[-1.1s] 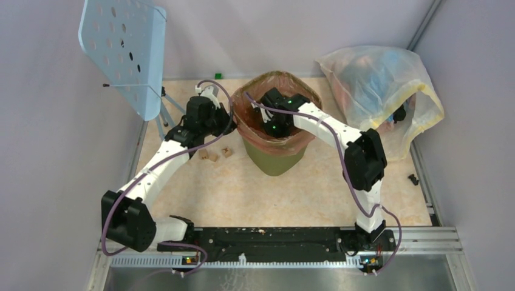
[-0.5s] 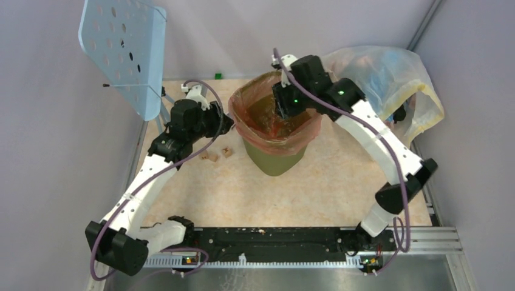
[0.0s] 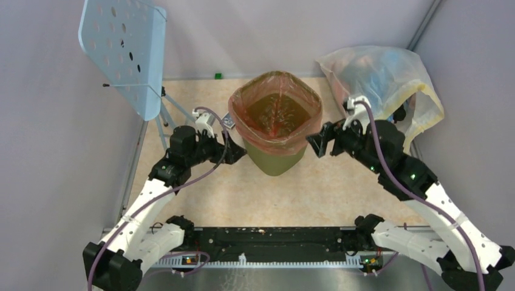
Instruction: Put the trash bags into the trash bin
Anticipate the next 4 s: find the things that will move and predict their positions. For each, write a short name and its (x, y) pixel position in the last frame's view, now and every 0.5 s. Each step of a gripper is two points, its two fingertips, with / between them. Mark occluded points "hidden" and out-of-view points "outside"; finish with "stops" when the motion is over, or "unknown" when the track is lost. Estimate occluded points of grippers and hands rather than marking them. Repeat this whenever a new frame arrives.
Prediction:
translucent red trash bag: (275, 113) (276, 103) (278, 92) (278, 85) stops
olive green trash bin: (275, 124) (276, 115) (278, 105) (278, 98) stops
robot's left gripper: (229, 149)/(246, 151) (235, 162)/(249, 165) (239, 151)/(254, 152) (235, 132)/(251, 132) (209, 143)/(229, 142) (195, 146)/(216, 145) (188, 148)/(209, 146) (188, 140)/(209, 140) (189, 140)/(210, 141)
robot's right gripper: (307, 135)/(326, 127) (300, 165)/(317, 155) (286, 155)/(305, 147) (291, 129)/(309, 124) (324, 139)/(346, 138) (345, 141)/(369, 146) (343, 144)/(367, 146) (346, 139)/(369, 141) (347, 139)/(370, 141)

